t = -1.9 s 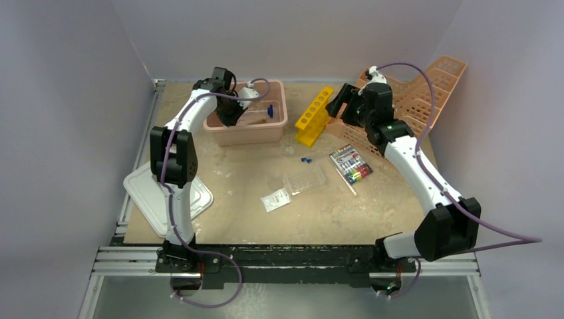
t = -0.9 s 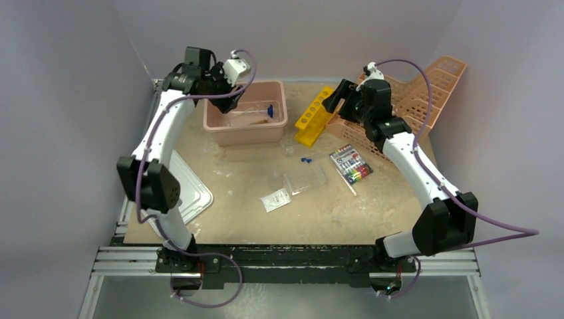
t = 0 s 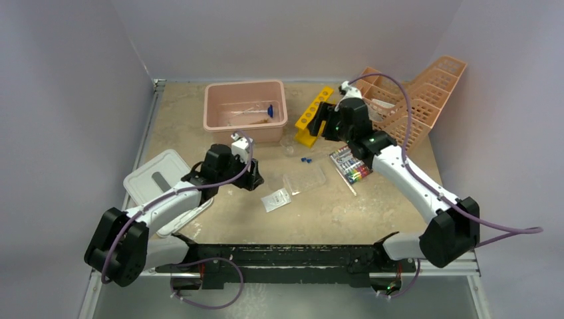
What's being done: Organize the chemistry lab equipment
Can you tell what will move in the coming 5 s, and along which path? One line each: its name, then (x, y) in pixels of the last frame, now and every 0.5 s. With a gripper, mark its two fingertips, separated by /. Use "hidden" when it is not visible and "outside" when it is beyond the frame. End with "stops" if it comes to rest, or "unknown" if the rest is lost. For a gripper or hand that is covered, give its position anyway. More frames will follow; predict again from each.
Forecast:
small white packet: (276, 200) (276, 200) (276, 200) (276, 201) (275, 200) (274, 190) (267, 148) (256, 109) (251, 111) (253, 118) (254, 121)
robot's left gripper: (252, 174)/(263, 180) (249, 176)/(260, 176) (251, 193)/(260, 192) (257, 200)/(262, 199) (261, 197)/(265, 197) (253, 186)/(258, 185) (222, 150)/(230, 146) (208, 155)/(228, 146) (210, 156)/(231, 149) (221, 152)/(241, 146) (251, 152)/(269, 156)
robot's right gripper: (308, 126)/(327, 129) (288, 190)/(305, 186) (282, 201)/(295, 201) (277, 197)/(288, 197) (275, 201)/(281, 201) (278, 192)/(278, 192) (280, 133)/(280, 133) (257, 109)/(257, 109) (256, 116)/(256, 116) (262, 116)/(271, 115) (279, 111)/(289, 110)

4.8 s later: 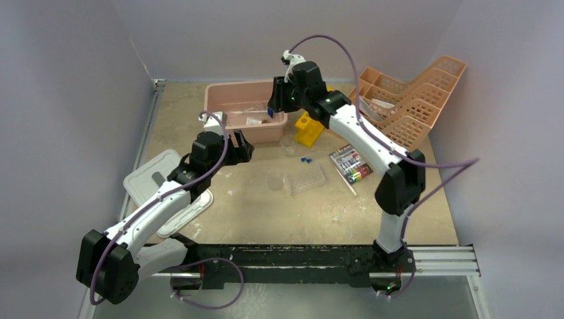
clear round dish: (276, 182) (276, 182) (276, 182) (276, 182) hidden hidden hidden hidden hidden hidden (258, 115)
robot's left gripper: (234, 148)/(253, 147) (265, 164)/(278, 170) (274, 171)/(282, 175) (274, 174)/(279, 178) (280, 173)/(281, 174) (278, 139)/(280, 140) (246, 98)/(248, 99) (243, 111)/(244, 113) (244, 119)/(245, 122) (249, 103)/(256, 114) (243, 82)/(261, 91)
robot's right gripper: (269, 104)/(278, 103) (294, 137)/(303, 136) (301, 138)/(310, 139) (302, 145)/(311, 145) (302, 145)/(311, 145) (309, 139)/(318, 139) (316, 136)/(326, 136) (316, 137)/(326, 136) (315, 137)/(326, 136) (316, 137)/(326, 136) (315, 142)/(330, 142)

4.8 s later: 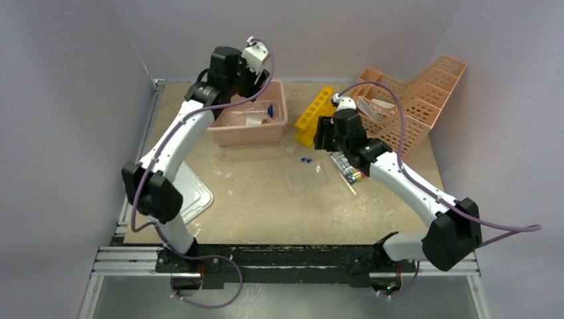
robot's left gripper: (244, 75)/(260, 87) (247, 117)/(264, 121) (241, 138)/(259, 139) (237, 147)/(256, 144) (266, 152)/(286, 151) (276, 146)/(298, 148) (285, 138)/(303, 143) (287, 139)/(302, 144) (276, 147)/(291, 151) (261, 159)/(278, 163) (256, 161)/(281, 157)
robot's right gripper: (315, 138)/(330, 138) (322, 151)/(337, 152) (333, 159)/(344, 160) (326, 165)/(336, 165) (326, 154)/(339, 156) (333, 162)/(347, 164) (333, 160)/(347, 163) (334, 161)/(348, 164) (334, 161)/(348, 164) (331, 162)/(344, 165) (330, 161)/(344, 164)

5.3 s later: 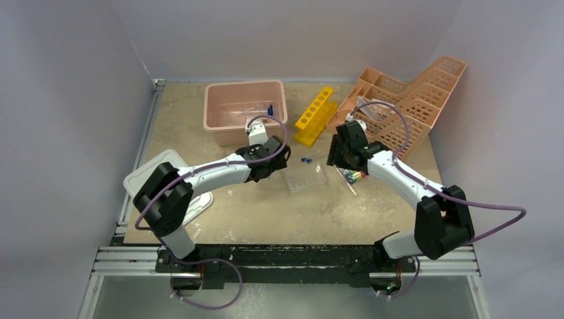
robot's left gripper: (254, 167)/(278, 160) (259, 164)/(276, 159) (257, 162)/(272, 158) (256, 124)/(273, 120) (258, 96)/(274, 93) (263, 118)/(277, 117) (261, 121)/(275, 120) (261, 120)/(276, 120) (259, 114)/(278, 114) (248, 102)/(269, 102) (243, 136)/(261, 135)
robot's right gripper: (330, 162)/(344, 164) (331, 164)/(345, 167) (332, 164)/(345, 167) (332, 164)/(345, 167) (331, 159)/(344, 161) (333, 154)/(347, 157) (333, 153)/(347, 156) (333, 153)/(347, 156) (333, 152)/(347, 154) (332, 152)/(345, 154) (326, 153)/(335, 155)

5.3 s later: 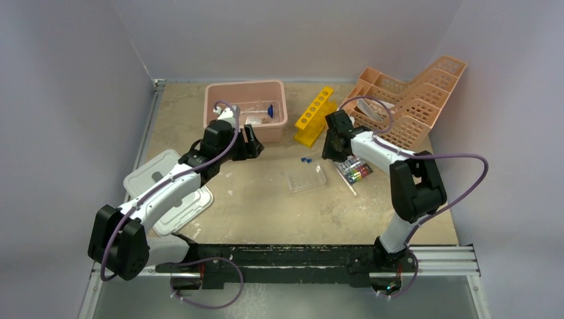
blue-capped test tube: (312, 159) (312, 159) (312, 159) (312, 159) (313, 159) (316, 160) (312, 157) (305, 152) (299, 147) (294, 149) (293, 150)
robot's left gripper: (247, 148)/(263, 147) (250, 157)/(263, 155) (249, 157)/(263, 155) (250, 158)/(264, 156) (251, 160)/(265, 158) (251, 160)/(265, 159) (253, 159)/(266, 157) (271, 143)/(283, 138) (286, 137)/(294, 129) (291, 138)/(294, 135) (290, 143)/(294, 139)
robot's right gripper: (325, 158)/(332, 159) (314, 169)/(320, 169) (313, 155)/(323, 157) (315, 155)/(323, 157) (315, 155)/(322, 158) (316, 157)/(320, 158) (320, 155)/(322, 156) (312, 139)/(315, 139) (298, 144)/(300, 143) (292, 150)/(293, 149) (290, 149)/(292, 148)

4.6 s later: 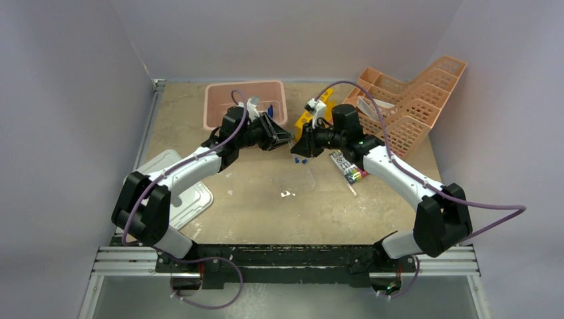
blue-capped test tube: (293, 150) (293, 149) (292, 134) (291, 119) (290, 115) (291, 114) (297, 123) (309, 148) (306, 162) (306, 165) (308, 167)
robot's left gripper: (291, 139)/(294, 136) (290, 143)/(293, 141) (289, 139)/(291, 138) (287, 110)/(288, 108) (286, 107)/(287, 104) (285, 109)/(285, 106) (276, 121)/(281, 107) (233, 121)/(248, 112) (227, 126)/(244, 121) (225, 131)/(242, 126) (223, 130)/(241, 125)
robot's right gripper: (291, 150)/(293, 149) (290, 150)/(292, 149) (285, 145)/(294, 143) (291, 121)/(298, 127) (293, 115)/(295, 119) (296, 115)/(297, 117) (301, 120)/(302, 121) (316, 153)/(318, 154) (305, 160)/(307, 160) (306, 162)/(308, 162) (305, 165)/(307, 164)

